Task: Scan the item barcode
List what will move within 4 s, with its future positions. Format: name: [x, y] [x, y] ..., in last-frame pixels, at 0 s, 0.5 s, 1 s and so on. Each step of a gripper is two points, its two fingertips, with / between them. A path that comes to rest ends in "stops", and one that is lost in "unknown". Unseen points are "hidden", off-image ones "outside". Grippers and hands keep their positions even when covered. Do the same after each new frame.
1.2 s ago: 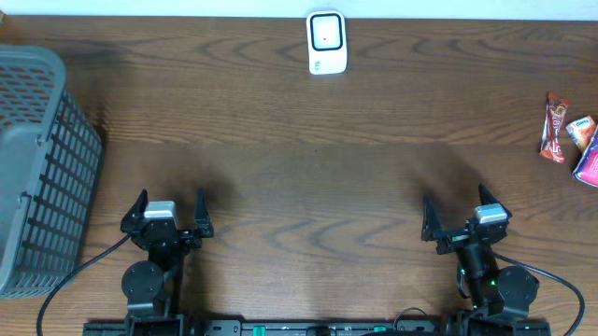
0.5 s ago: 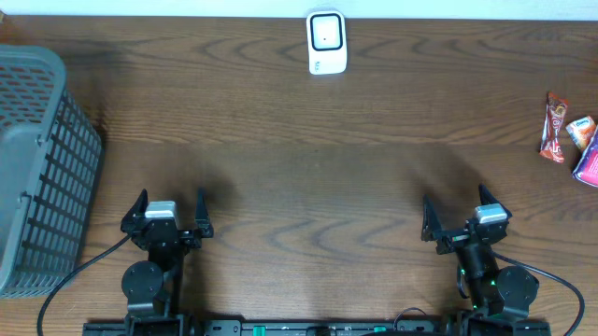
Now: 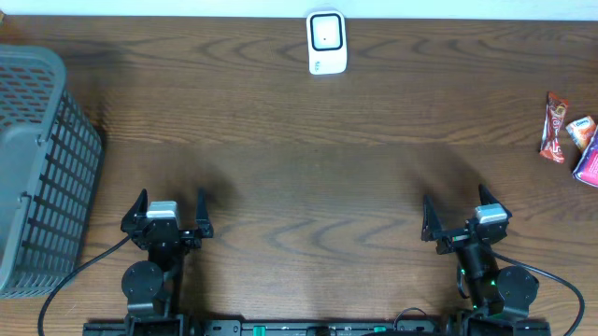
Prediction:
right gripper: [425, 195]/[480, 184] [425, 195]/[480, 184] [415, 197]/[469, 183] [433, 190]/[489, 187] [440, 188]/[497, 189] stops

